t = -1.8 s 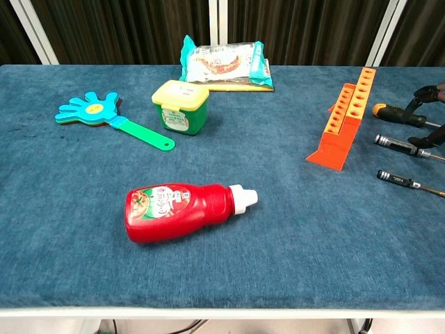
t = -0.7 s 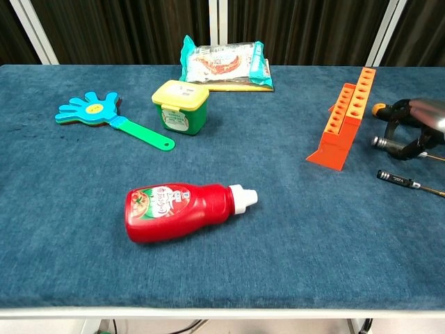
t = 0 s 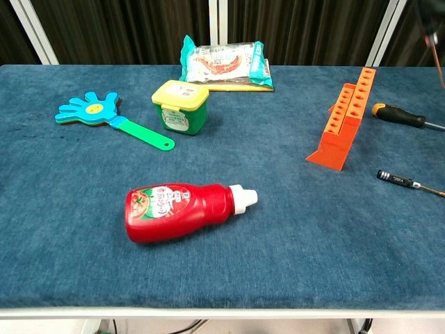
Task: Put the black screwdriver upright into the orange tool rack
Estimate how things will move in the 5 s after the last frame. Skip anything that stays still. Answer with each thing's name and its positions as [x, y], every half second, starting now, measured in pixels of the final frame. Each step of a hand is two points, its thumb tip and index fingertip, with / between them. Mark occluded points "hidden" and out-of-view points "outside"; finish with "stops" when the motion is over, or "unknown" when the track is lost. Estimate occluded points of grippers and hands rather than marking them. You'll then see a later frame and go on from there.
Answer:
large black screwdriver with silver cap: [429, 31] [379, 31] [376, 29] [370, 31] [369, 37] [371, 45] [370, 60] [368, 71] [367, 76] stops
black robot hand: [426, 10]/[432, 1] [380, 8]/[385, 0] [381, 2]/[382, 0] [378, 3]/[378, 0] [376, 8]/[377, 3] [377, 24]/[377, 14] [375, 45]/[374, 30] [374, 62]/[371, 43] [371, 74]/[367, 51] [392, 55]/[393, 28] [415, 40]/[415, 6]

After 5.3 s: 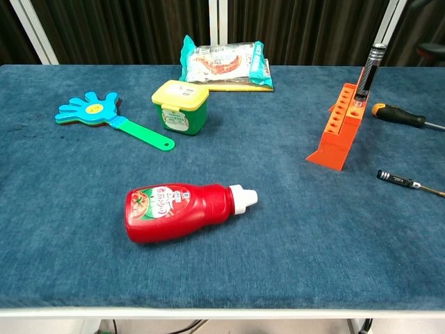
small black screwdriver with gold shaft: [407, 182] [407, 182] [407, 182] [407, 182] [407, 182] [407, 182] [407, 182] [407, 182] [407, 182] [408, 181] [415, 149]
black robot hand: [419, 49]/[412, 7] [400, 64]/[386, 37] [387, 74]/[369, 52] [379, 84]/[359, 64] [398, 75]/[380, 43] [421, 62]/[407, 14] outside [401, 186]/[388, 167] [399, 184]/[388, 172] [393, 179]/[386, 169] [404, 145]/[398, 135]

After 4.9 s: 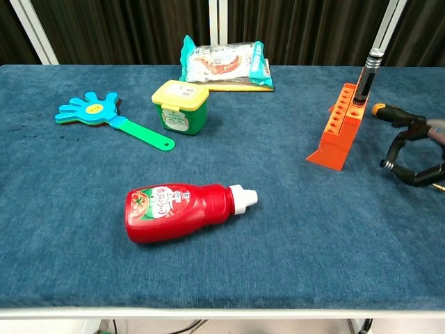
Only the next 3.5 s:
small black screwdriver with gold shaft: [410, 175] [427, 79] [397, 25] [381, 37] [375, 43] [376, 46] hidden hidden
black robot hand: [396, 172]/[389, 163] [426, 72]/[425, 56] [407, 3]/[407, 0] [387, 20]/[389, 8] [380, 29]/[382, 15] [382, 32]/[384, 19] [378, 42]/[385, 13] [392, 36]/[404, 8]

